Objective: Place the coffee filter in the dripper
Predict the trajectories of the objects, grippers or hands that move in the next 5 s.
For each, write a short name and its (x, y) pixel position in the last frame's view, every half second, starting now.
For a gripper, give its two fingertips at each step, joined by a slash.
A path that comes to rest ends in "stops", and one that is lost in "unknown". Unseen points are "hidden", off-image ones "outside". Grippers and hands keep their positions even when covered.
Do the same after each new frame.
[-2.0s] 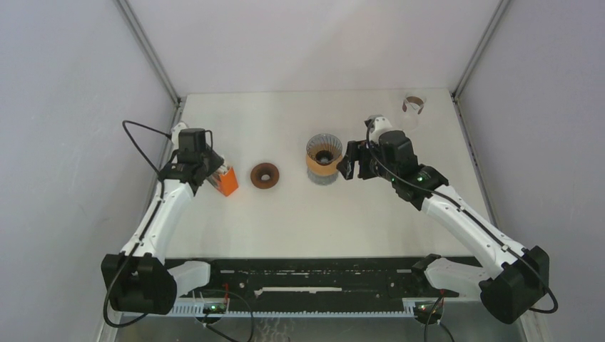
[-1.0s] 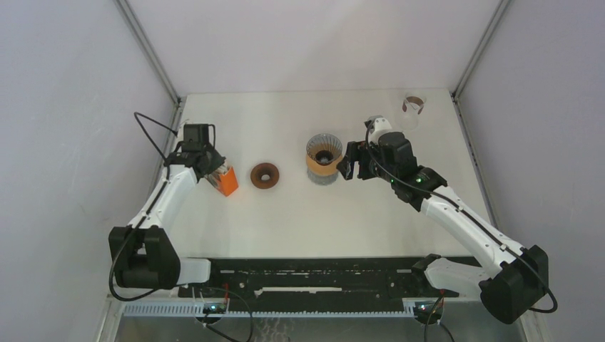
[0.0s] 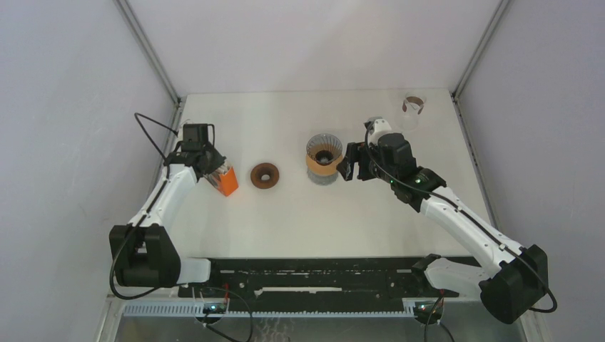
white paper coffee filter: (220, 170) (220, 170) (219, 167) (216, 161) (211, 151) (214, 133) (240, 125) (265, 122) (273, 123) (278, 125) (280, 127)
robot's left gripper: (218, 164)/(220, 162) (220, 163)/(220, 163) (216, 163)/(216, 163) (212, 156)/(212, 156) (205, 151)/(205, 151) (206, 136)/(206, 136) (233, 132)/(233, 132) (256, 128)/(256, 128) (264, 126)/(264, 126) (272, 126)/(272, 126) (279, 128)/(279, 128)
robot's right gripper: (337, 167)/(358, 162) (337, 167)/(357, 163) (337, 167)/(357, 163) (337, 167)/(357, 163) (336, 168)/(356, 163) (335, 168)/(355, 163) (329, 167)/(347, 159) (314, 167)/(328, 150) (289, 162)/(303, 137) (282, 155)/(293, 134) (281, 145)/(286, 135)

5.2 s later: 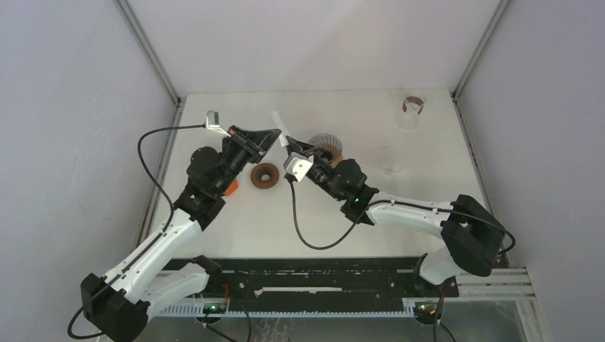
white paper coffee filter: (282, 128) (292, 128) (304, 128) (298, 139) (295, 144) stops
robot's left gripper: (279, 130)/(279, 130) (266, 136)/(272, 132) (252, 136)/(262, 129) (267, 140)/(273, 127) (274, 138)/(277, 129) (277, 138)/(279, 133) (279, 138)/(280, 136) (285, 142)/(286, 139) stops
robot's right gripper: (284, 139)/(285, 138) (299, 133)/(299, 133) (316, 135)/(316, 135) (308, 150)/(308, 150) (308, 150)/(308, 150) (307, 148)/(307, 148) (306, 149)/(306, 149) (304, 150)/(304, 150) (304, 152)/(304, 152) (304, 151)/(304, 151) (300, 154)/(300, 154)

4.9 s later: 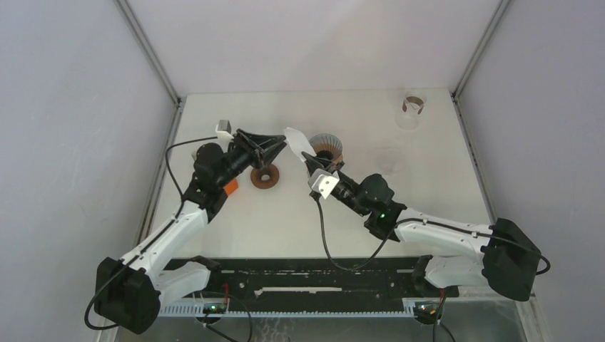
white paper coffee filter: (299, 144) (296, 146) (295, 147) (294, 149) (294, 152) (293, 154) (293, 154) stops
robot's right gripper: (301, 153)/(301, 153) (298, 156)/(298, 156) (297, 157)/(297, 157) (296, 160)/(296, 160) (297, 163)/(297, 163) (296, 165)/(296, 165) (298, 162)/(298, 162) (299, 160)/(299, 160) stops

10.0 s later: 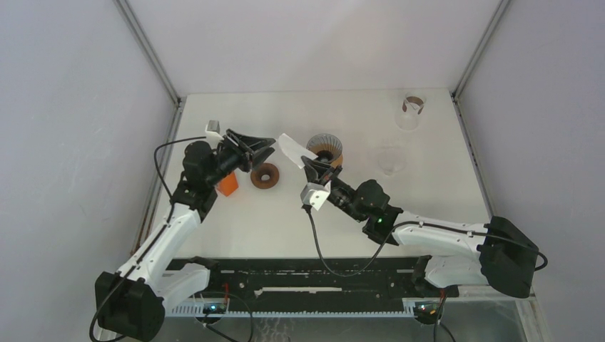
white paper coffee filter: (295, 151) (295, 152) (295, 152) (297, 151) (298, 150) (298, 149) (301, 149) (299, 151) (296, 154) (295, 167) (294, 190)
robot's left gripper: (273, 148)/(274, 140) (275, 148)/(275, 140) (276, 147)/(276, 139) (277, 148)/(277, 140) (277, 148)/(278, 140) (278, 148)/(278, 142) (280, 147)/(280, 145) (280, 145)/(280, 142) (278, 139)/(278, 139) (275, 134)/(275, 134) (268, 153)/(272, 148)
robot's right gripper: (300, 158)/(300, 158) (300, 159)/(300, 159) (300, 157)/(300, 157) (302, 155)/(302, 155) (303, 153)/(303, 153) (303, 152)/(303, 152) (304, 152)/(304, 152) (301, 157)/(301, 157) (300, 164)/(300, 164) (298, 170)/(299, 169) (304, 167)/(304, 167)

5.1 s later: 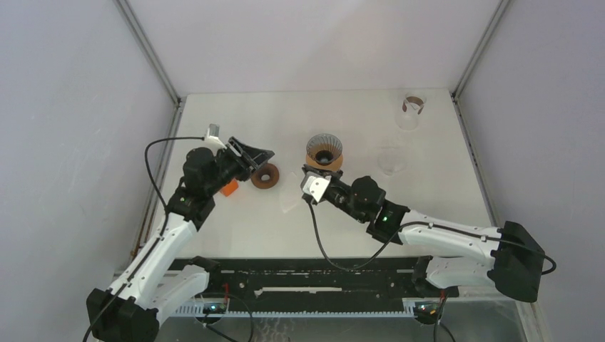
robot's left gripper: (266, 159)/(272, 152) (263, 188)/(279, 180) (250, 186)/(271, 178) (265, 188)/(281, 184) (271, 184)/(285, 182) (237, 160)/(251, 154) (216, 162)/(223, 156) (217, 159)/(222, 155) (218, 160)/(221, 157) stops
robot's right gripper: (303, 166)/(303, 166) (303, 192)/(312, 176) (308, 188)/(323, 170) stops

